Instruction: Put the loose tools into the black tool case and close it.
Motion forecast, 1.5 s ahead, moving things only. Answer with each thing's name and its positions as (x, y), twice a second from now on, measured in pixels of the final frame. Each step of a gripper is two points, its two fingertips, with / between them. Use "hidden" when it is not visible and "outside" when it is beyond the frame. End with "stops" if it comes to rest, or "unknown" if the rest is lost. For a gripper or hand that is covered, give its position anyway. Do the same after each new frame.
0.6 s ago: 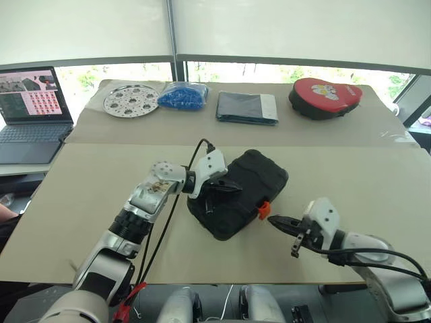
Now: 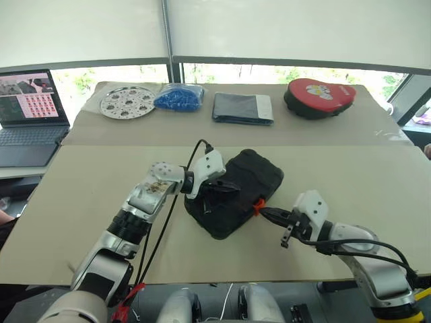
left gripper: (240, 188)/(239, 190) (241, 189)/(239, 191) (232, 190)/(231, 194) (187, 185)/(193, 204)
right gripper: (259, 209)/(259, 211) (257, 211)/(257, 214) (262, 211)/(260, 215) (294, 201)/(286, 216)

